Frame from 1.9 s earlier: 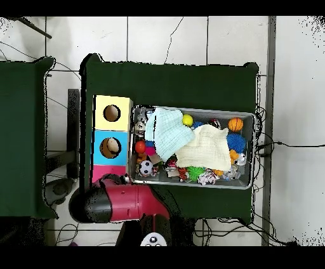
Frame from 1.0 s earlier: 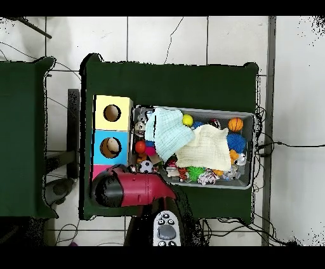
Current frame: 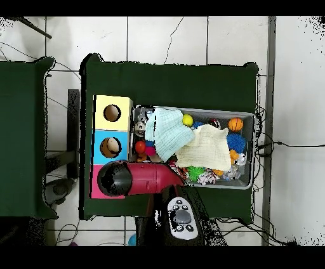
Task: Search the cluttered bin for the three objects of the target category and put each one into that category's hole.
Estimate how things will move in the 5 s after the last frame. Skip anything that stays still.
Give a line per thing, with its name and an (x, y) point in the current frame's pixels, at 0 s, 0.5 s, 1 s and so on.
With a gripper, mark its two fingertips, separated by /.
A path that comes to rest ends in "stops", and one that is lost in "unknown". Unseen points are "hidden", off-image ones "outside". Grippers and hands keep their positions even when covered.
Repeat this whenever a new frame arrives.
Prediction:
gripper: (121, 168)/(131, 166) (121, 168)/(131, 166) (120, 168)/(130, 165) (119, 165)/(129, 163) (119, 165)/(129, 162) (119, 165)/(130, 163) (119, 165)/(130, 163) (120, 165)/(130, 163) (119, 153)/(129, 150) (123, 140)/(134, 138) (139, 132)/(150, 131)

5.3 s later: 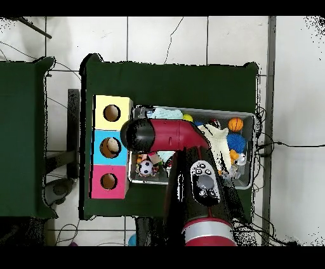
gripper: (142, 131)/(152, 129) (135, 130)/(145, 128) (133, 128)/(142, 125) (133, 129)/(143, 127) (134, 130)/(144, 128) (139, 128)/(148, 126) (146, 123)/(156, 122) (143, 122)/(153, 120) (140, 122)/(149, 121) stops

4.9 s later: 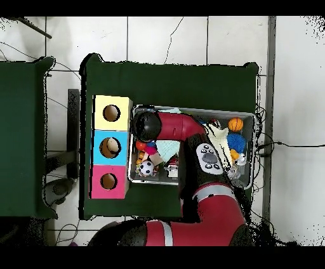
gripper: (140, 122)/(150, 121) (136, 119)/(146, 118) (132, 116)/(142, 114) (133, 115)/(143, 113) (133, 120)/(143, 119) (133, 125)/(143, 126) (143, 131)/(153, 134) (167, 137)/(176, 142) (169, 141)/(178, 147) (174, 139)/(181, 147) (182, 134)/(187, 143)

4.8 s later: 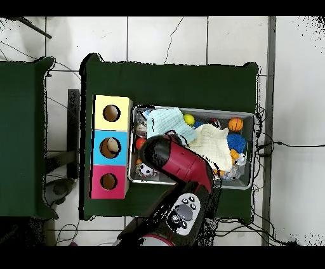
gripper: (180, 136)/(186, 144) (183, 131)/(188, 140) (175, 123)/(181, 132) (169, 115)/(175, 124) (169, 112)/(173, 121) (163, 113)/(168, 122) (155, 113)/(160, 122) (151, 111)/(155, 120) (151, 113)/(155, 122) (148, 113)/(153, 122) (142, 111)/(146, 120)

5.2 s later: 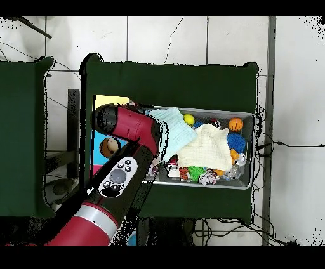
gripper: (141, 110)/(145, 119) (139, 107)/(143, 116) (139, 106)/(143, 115) (139, 106)/(143, 115) (138, 105)/(142, 114) (140, 107)/(144, 116) (144, 112)/(147, 122) (146, 116)/(149, 125) stops

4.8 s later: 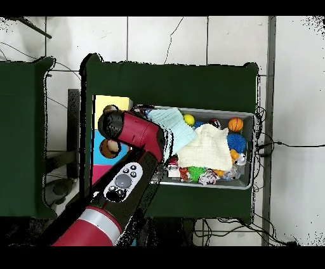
gripper: (145, 117)/(149, 126) (144, 117)/(148, 126) (144, 118)/(147, 127) (144, 117)/(147, 126) (143, 115)/(147, 125) (144, 112)/(147, 121) (146, 110)/(149, 119) (145, 110)/(148, 120) stops

